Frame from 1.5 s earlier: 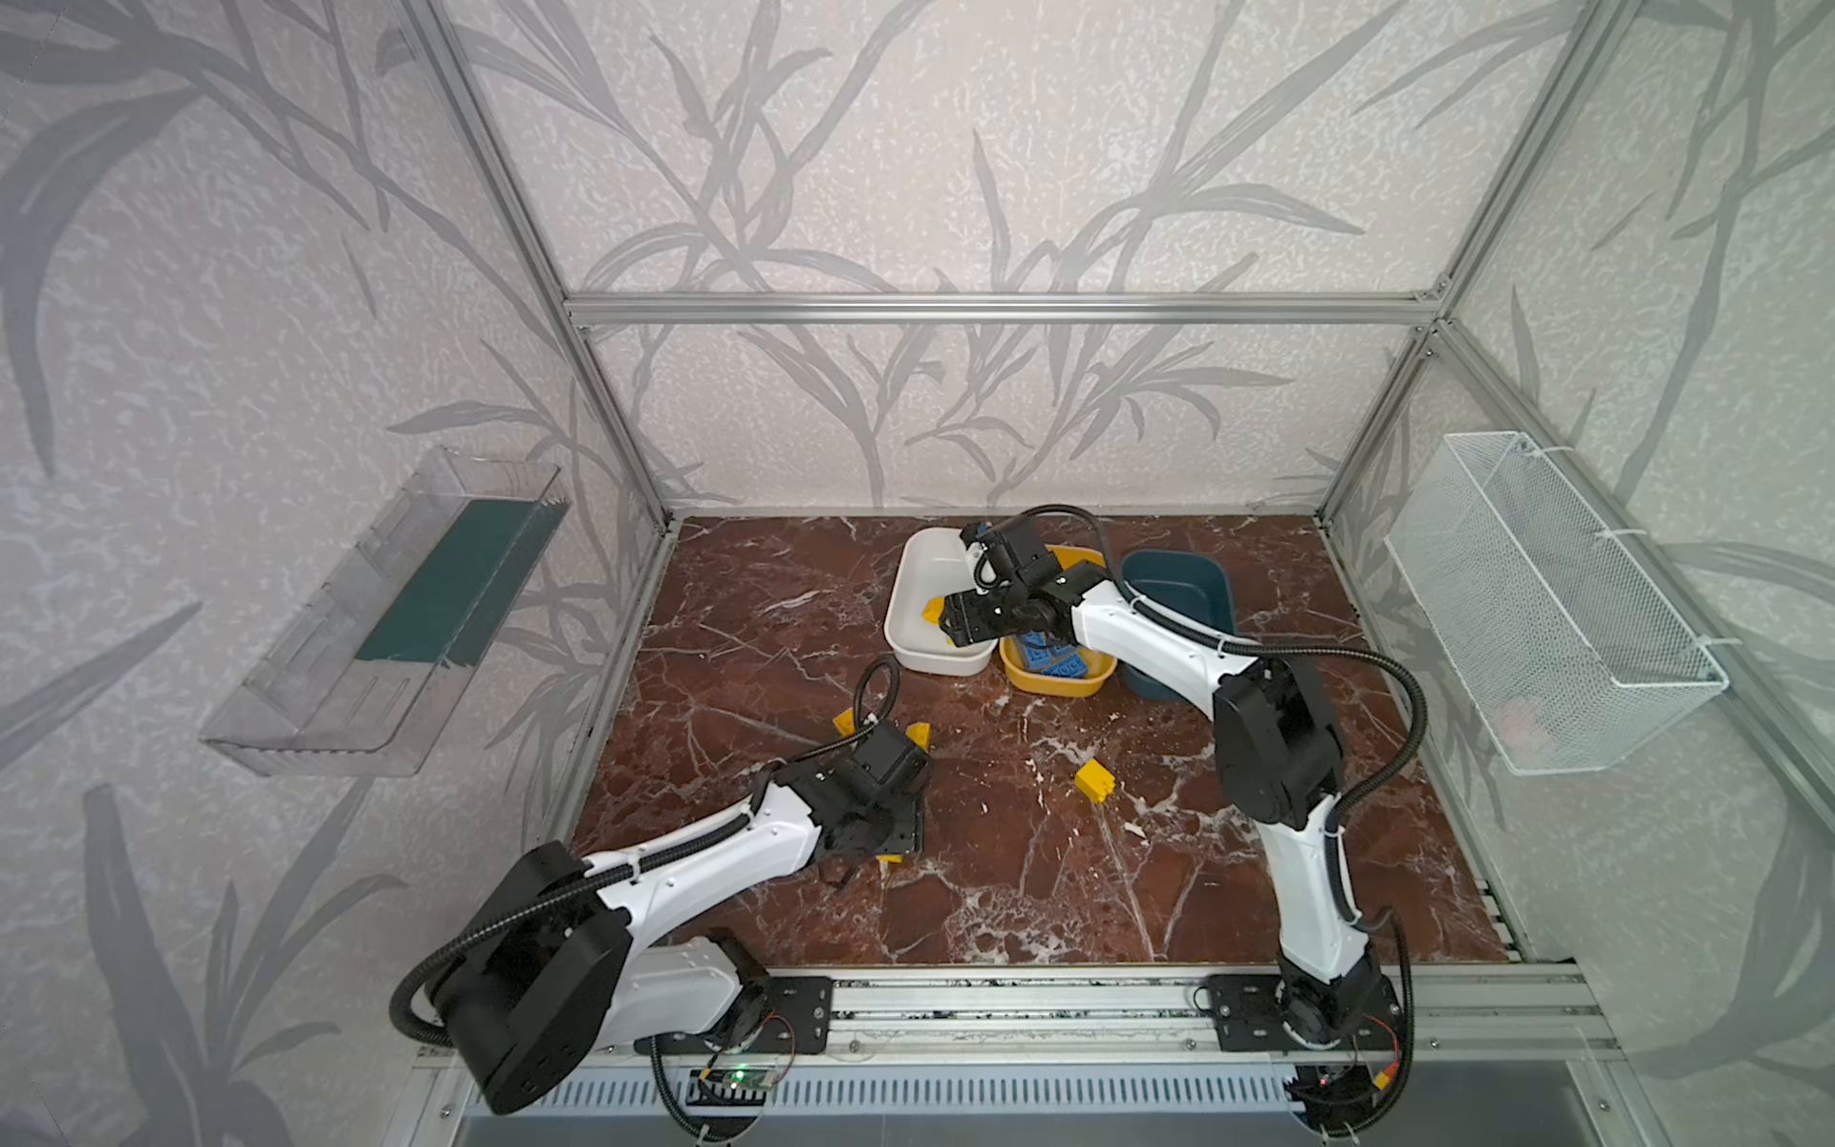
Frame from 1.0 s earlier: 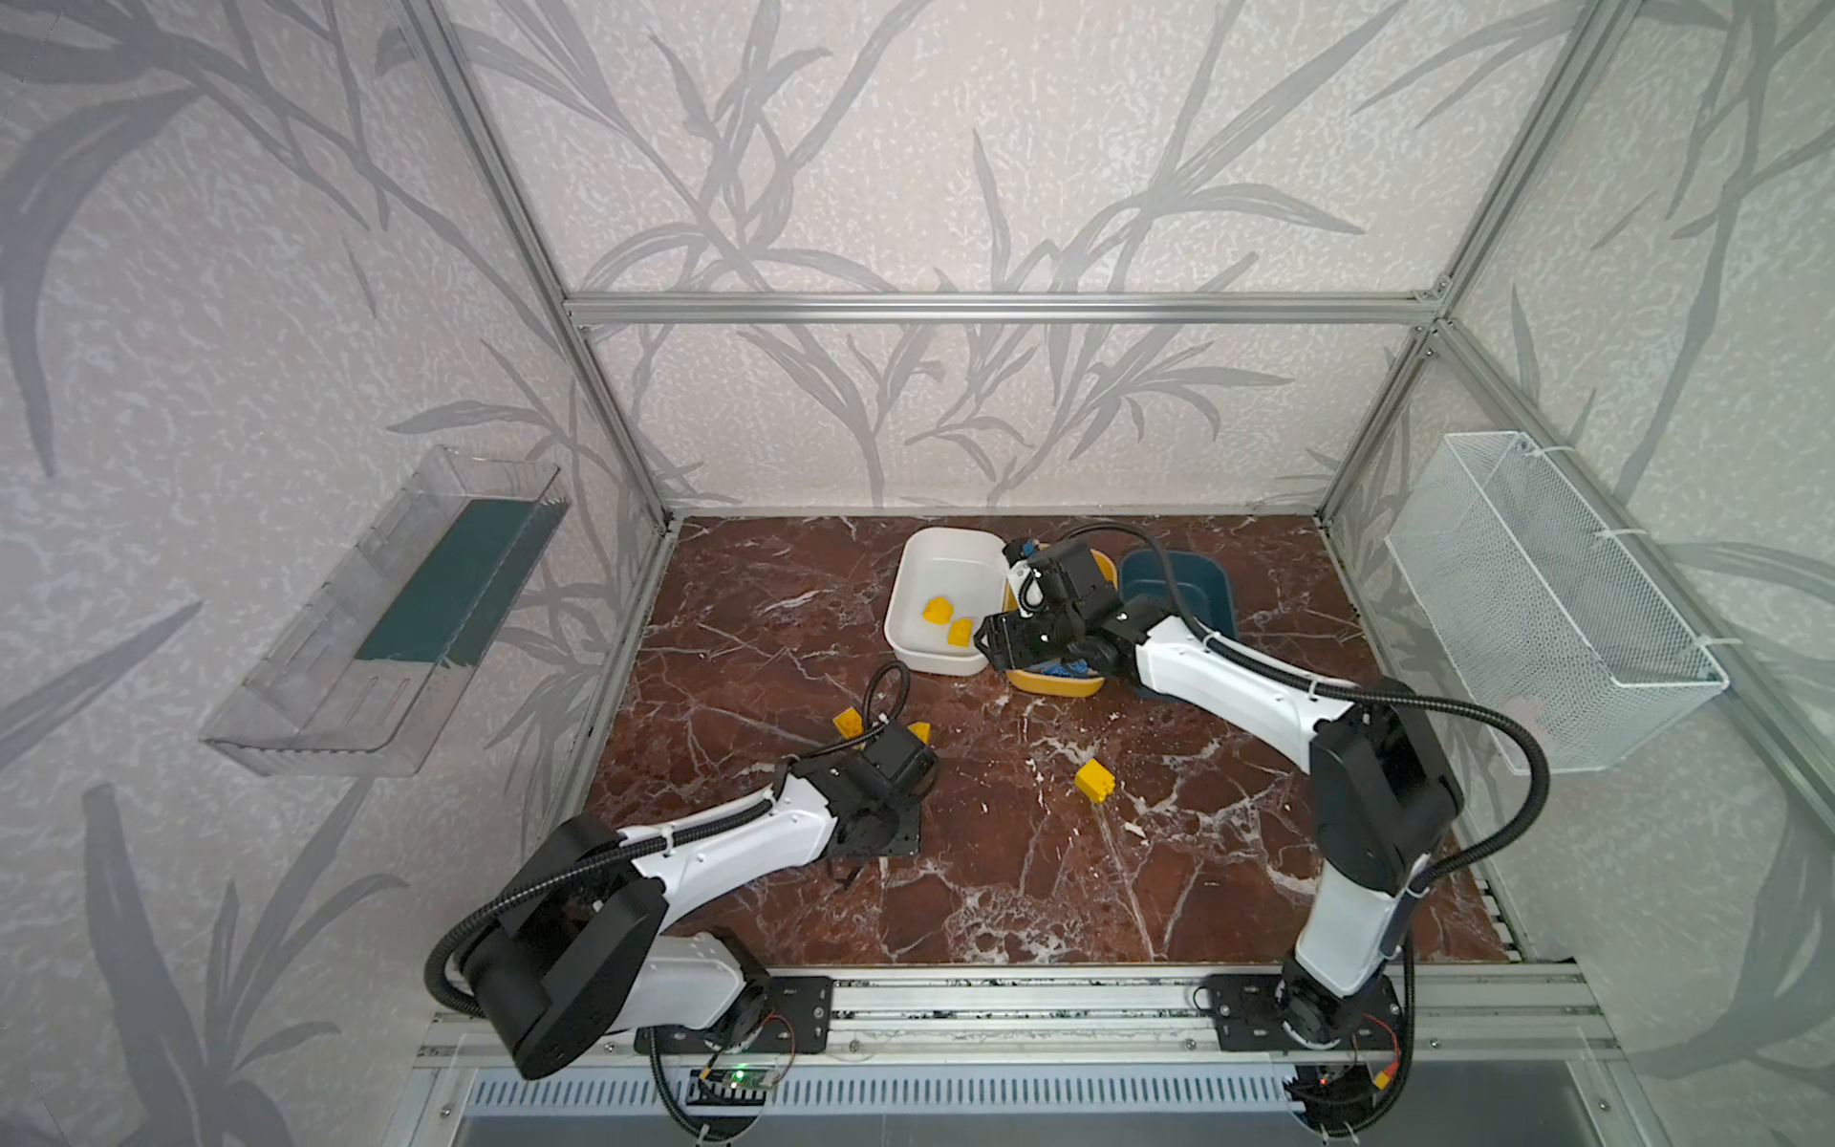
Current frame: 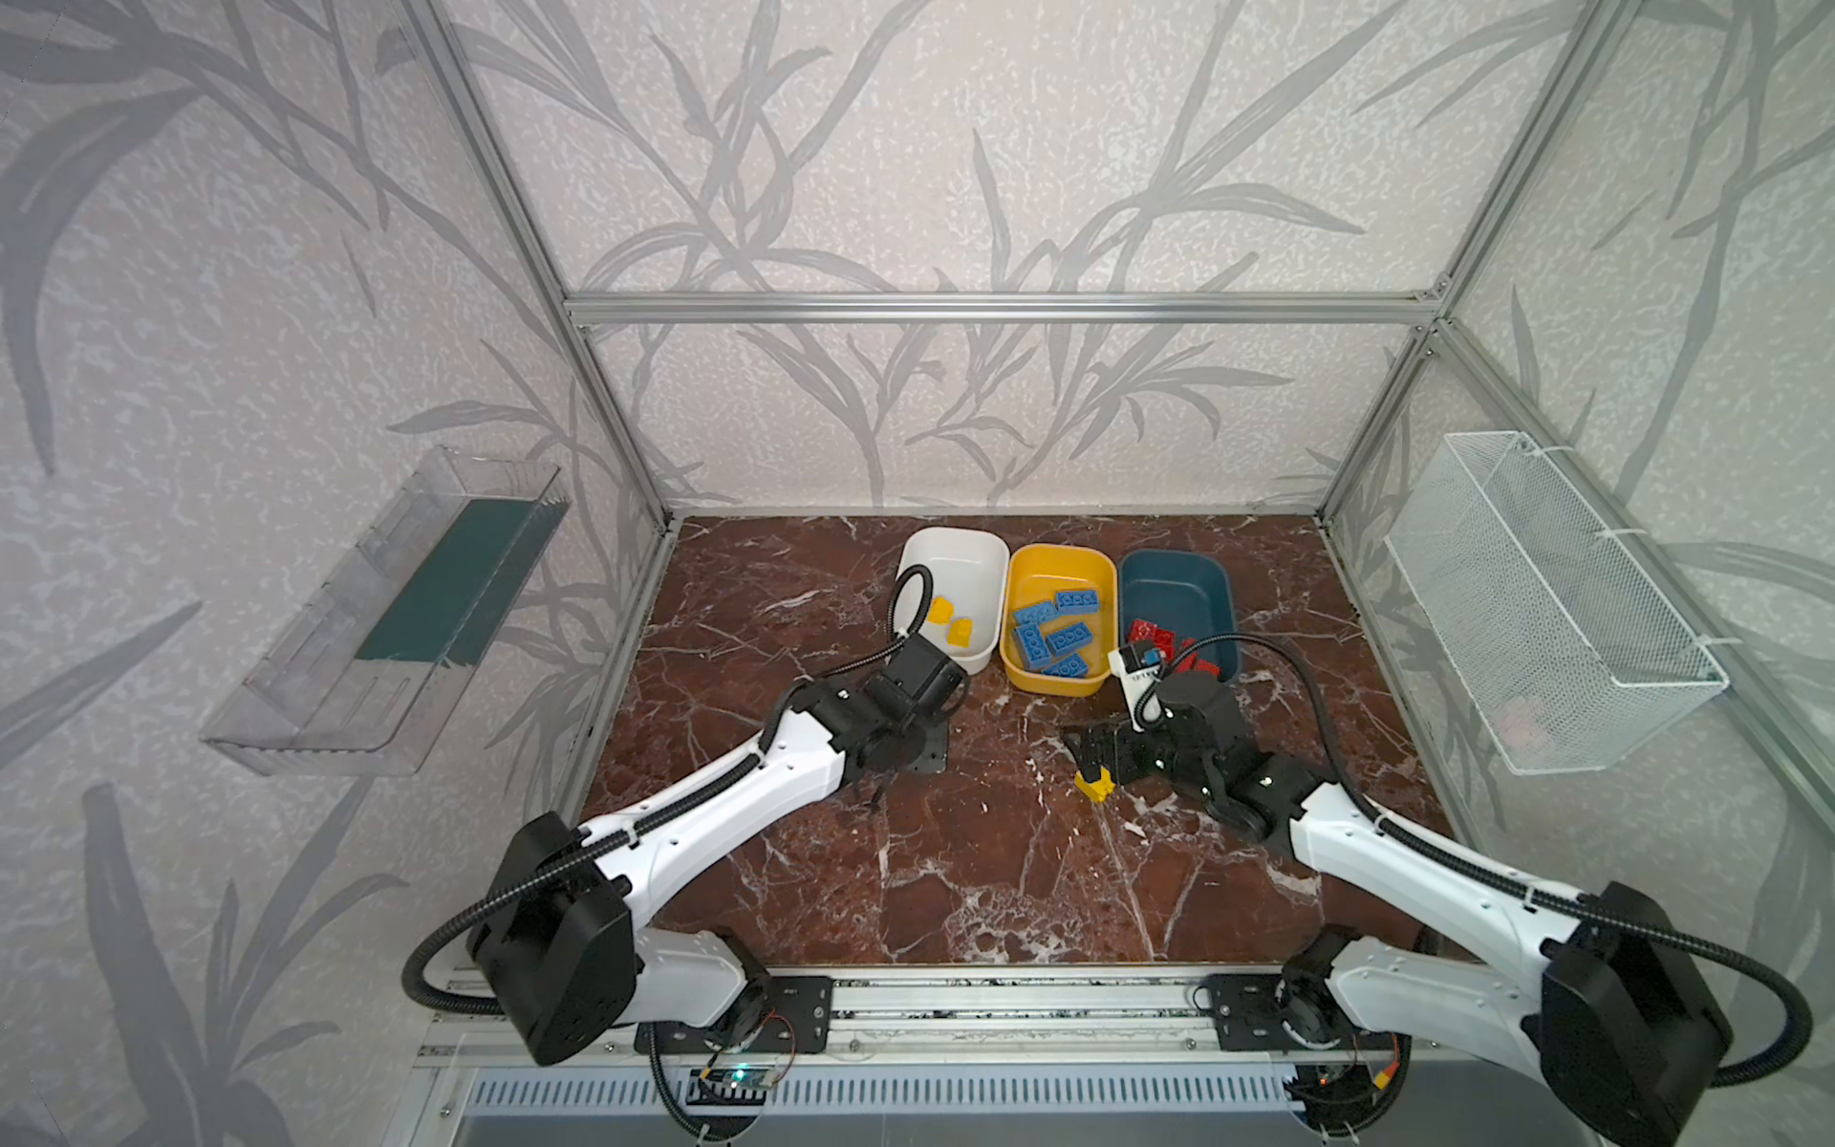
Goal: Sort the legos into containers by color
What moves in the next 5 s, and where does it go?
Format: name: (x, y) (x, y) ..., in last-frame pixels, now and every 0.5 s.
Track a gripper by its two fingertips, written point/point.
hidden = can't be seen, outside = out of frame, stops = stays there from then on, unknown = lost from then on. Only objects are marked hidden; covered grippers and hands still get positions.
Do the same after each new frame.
yellow lego brick: (1095, 780) (1094, 780) (1093, 780) (1092, 780) hidden hidden hidden hidden hidden hidden (1067, 746)
robot's left gripper: (904, 742)/(928, 743) (919, 664)/(942, 664) (937, 608)/(958, 608) (936, 596)/(964, 596) (911, 607)/(959, 607) (870, 647)/(924, 640) (812, 702)/(868, 694) (782, 708)/(841, 698) stops
robot's right gripper: (1063, 732)/(1123, 713) (1080, 734)/(1142, 719) (1086, 731)/(1149, 717) (1084, 731)/(1147, 717) (1064, 747)/(1125, 729) (1051, 761)/(1110, 741) (1047, 778)/(1103, 755) (1052, 804)/(1101, 780) (1068, 805)/(1107, 785) (1081, 800)/(1102, 790) (1068, 772)/(1089, 761)

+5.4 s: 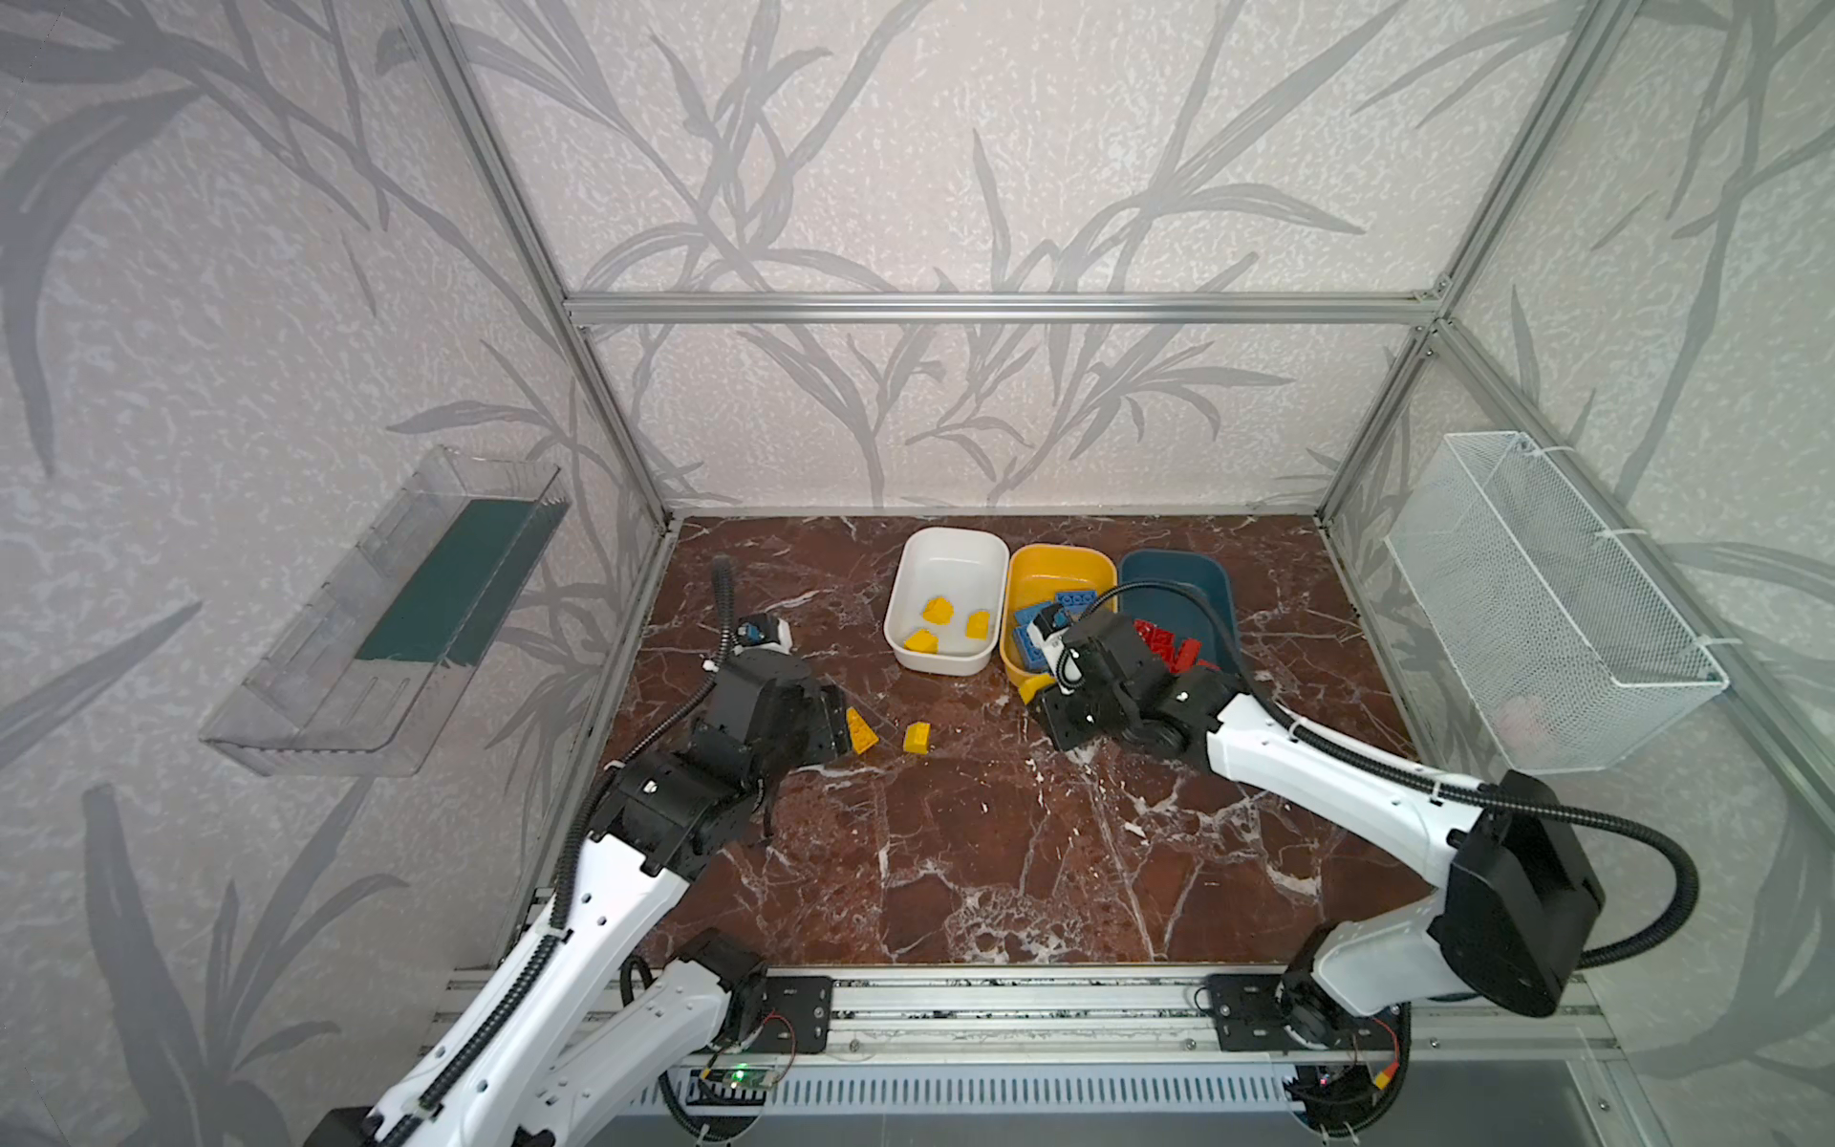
yellow lego brick: (1035, 688) (986, 642) (945, 604) (942, 610) (946, 639) stops
robot's left gripper: (784, 708)/(843, 698) (789, 712)/(847, 703) (790, 713)/(848, 703) (792, 714)/(850, 705) (793, 715)/(851, 705) (798, 723)/(856, 713) (809, 745)/(875, 730) (825, 750)/(886, 733) (830, 742)/(880, 723) (849, 730)/(869, 721) (854, 709)/(874, 702)
robot's right gripper: (1031, 709)/(1053, 699) (975, 651)/(995, 643) (950, 608)/(969, 602) (945, 609)/(965, 603) (936, 611)/(973, 600) (966, 620)/(1018, 600) (1048, 721)/(1103, 700) (1069, 747)/(1124, 731) stops

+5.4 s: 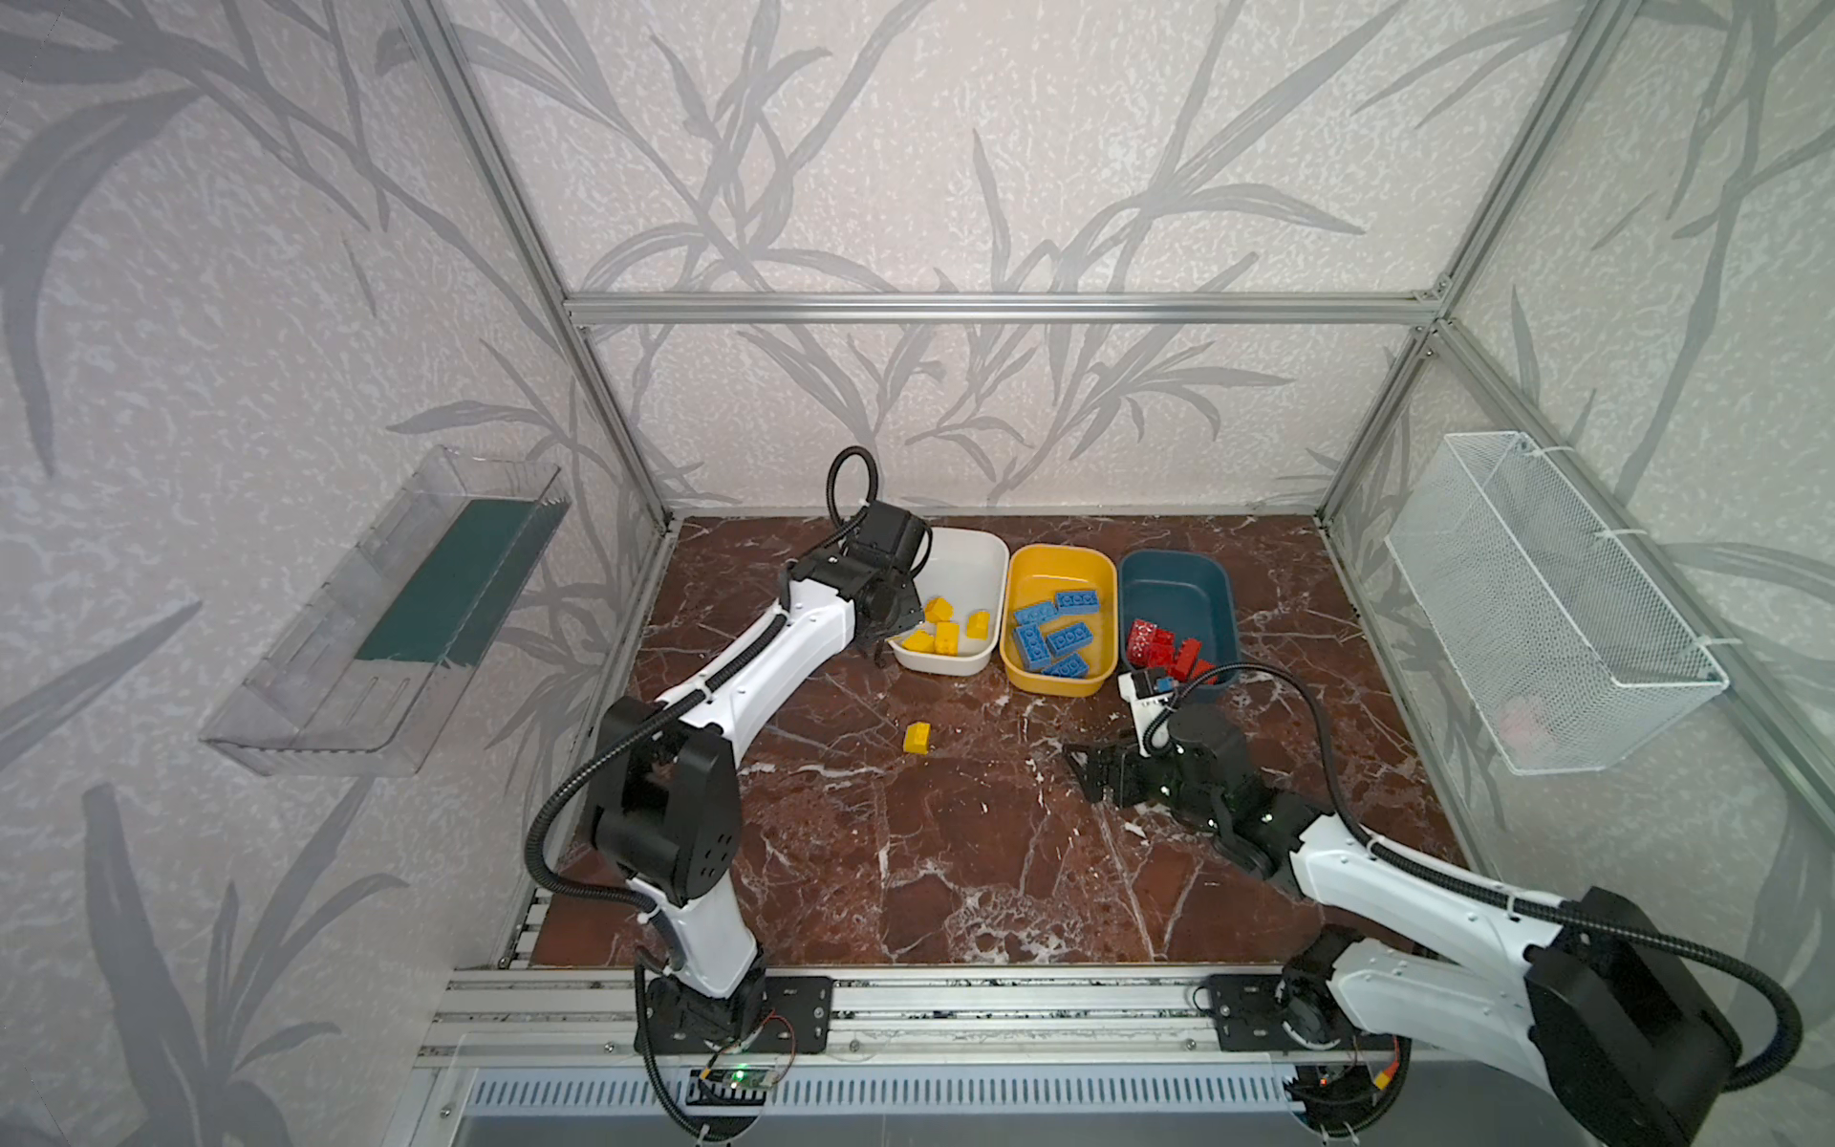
robot's left gripper: (873, 619)/(893, 612) (910, 578)/(931, 574) (942, 588)/(961, 584) (951, 601)/(970, 598) (951, 606)/(970, 602) (943, 607)/(975, 602) (921, 567)/(968, 559) (854, 595)/(929, 582) (783, 675)/(863, 666) (742, 727)/(824, 719) (740, 727)/(823, 720)
robot's right gripper: (1066, 748)/(1121, 734) (1073, 754)/(1128, 741) (1073, 749)/(1129, 736) (1070, 751)/(1125, 740) (1068, 755)/(1123, 745) (1064, 754)/(1121, 742) (1064, 755)/(1119, 733) (1025, 760)/(1080, 718) (968, 765)/(1016, 716) (919, 769)/(953, 714) (906, 767)/(928, 717)

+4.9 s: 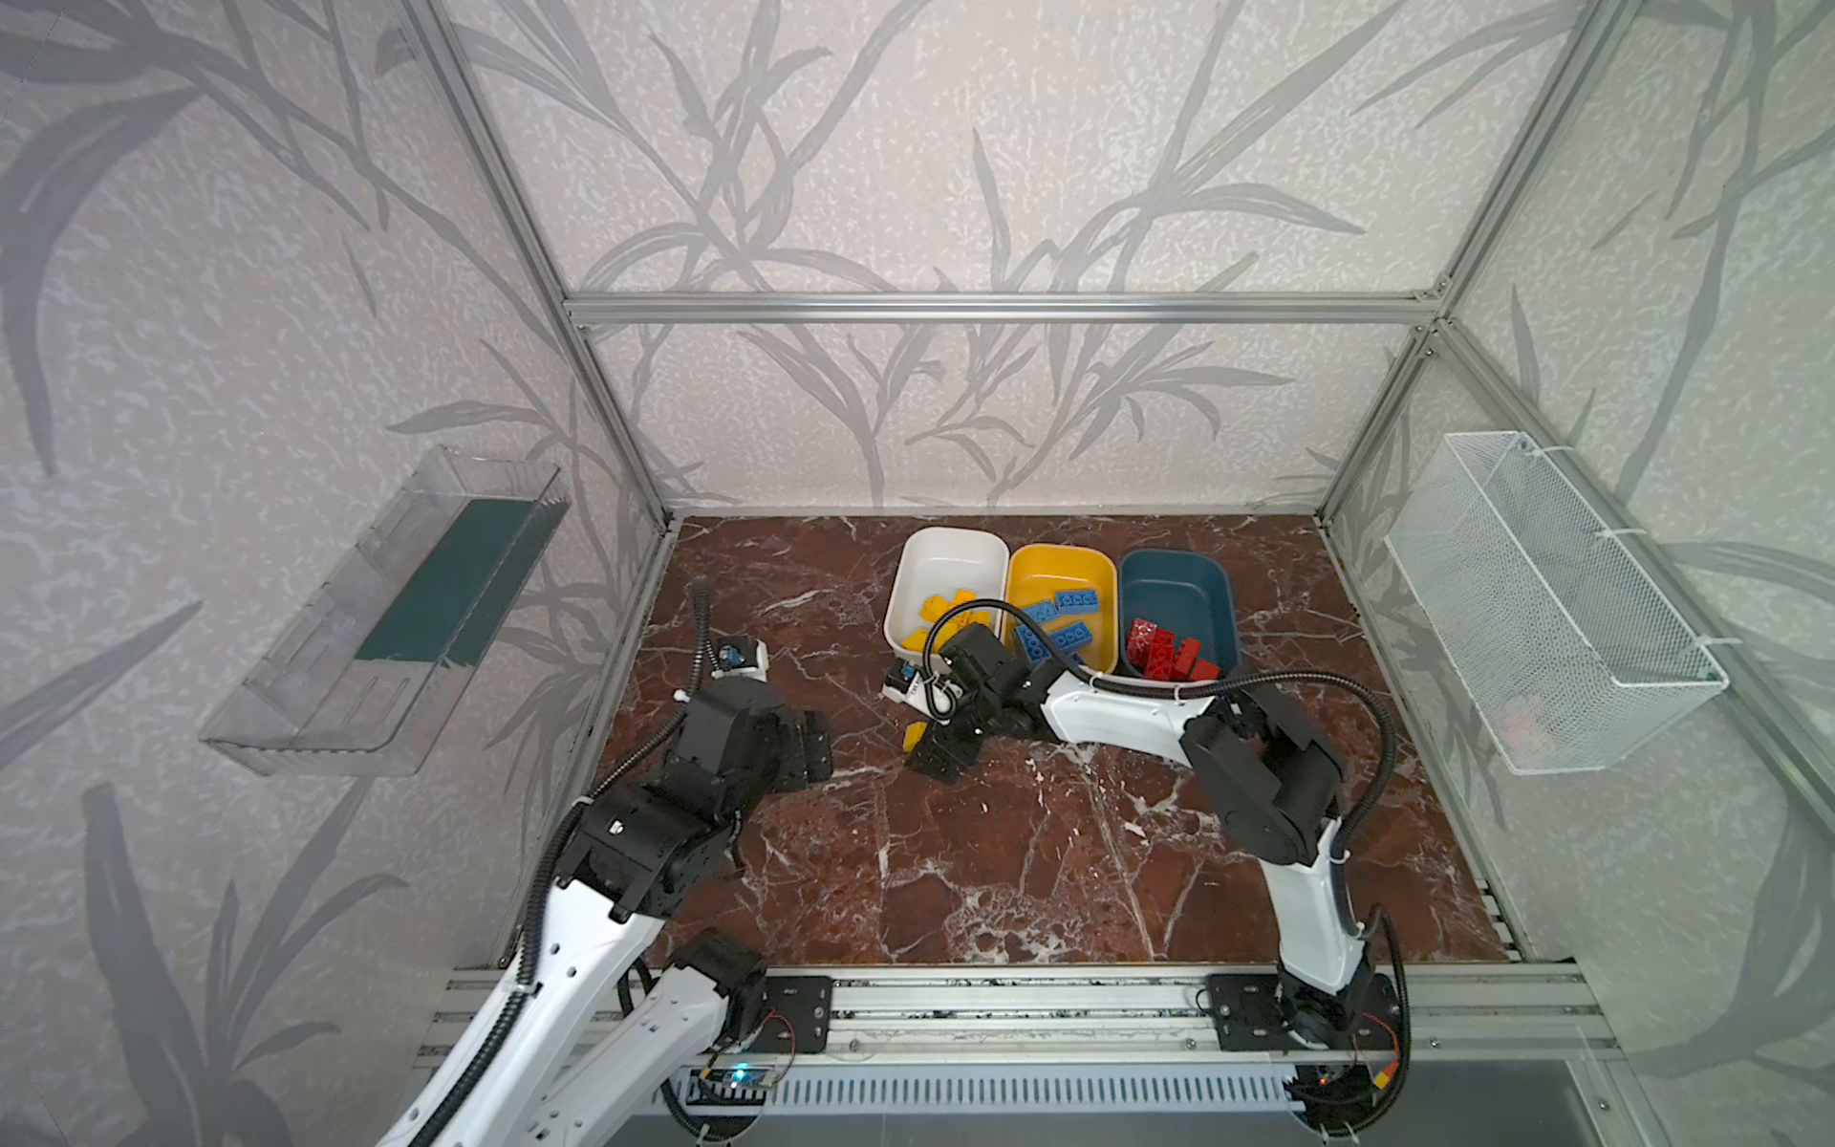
yellow lego brick: (917, 737) (915, 737) (912, 737) (914, 721) (917, 626) (934, 606) (935, 611) (939, 620) stops
robot's left gripper: (740, 727)/(823, 720) (742, 726)/(825, 721) (743, 724)/(826, 719) (742, 723)/(825, 718) (742, 723)/(824, 717) (742, 726)/(824, 720) (744, 726)/(826, 721) (743, 726)/(826, 721) (725, 723)/(811, 714) (721, 730)/(807, 719) (699, 708)/(771, 677)
robot's right gripper: (908, 766)/(932, 713) (908, 760)/(918, 732) (907, 753)/(915, 734) (912, 741)/(921, 722) (908, 640)/(923, 625) (932, 595)/(950, 586) (931, 599)/(948, 590) (926, 610)/(961, 593) (939, 598)/(984, 572) (1036, 665)/(1098, 628) (1139, 672)/(1213, 657)

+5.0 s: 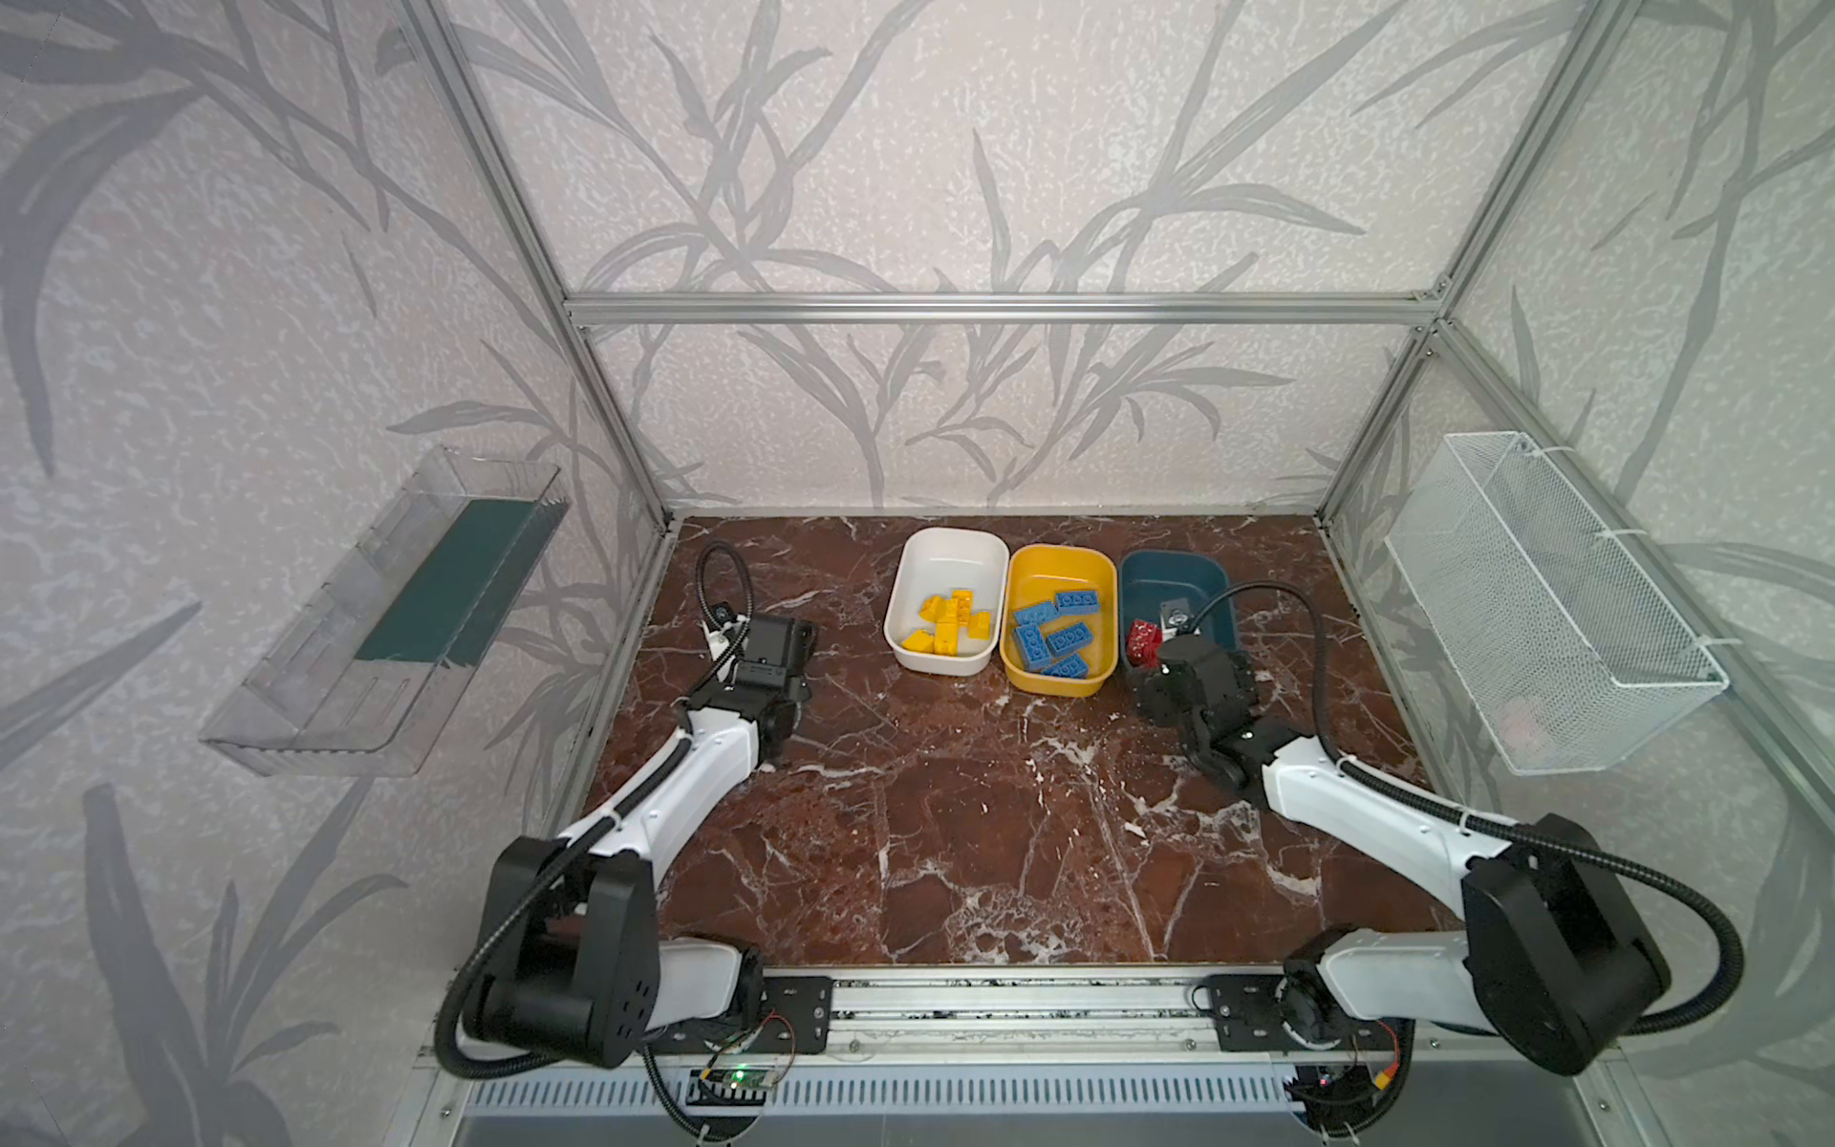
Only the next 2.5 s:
robot's left gripper: (697, 706)/(768, 675) (692, 676)/(762, 653) (701, 703)/(772, 683) (714, 673)/(785, 659) stops
robot's right gripper: (1148, 669)/(1223, 656) (1205, 667)/(1279, 671) (1200, 679)/(1275, 682) (1181, 651)/(1253, 647) stops

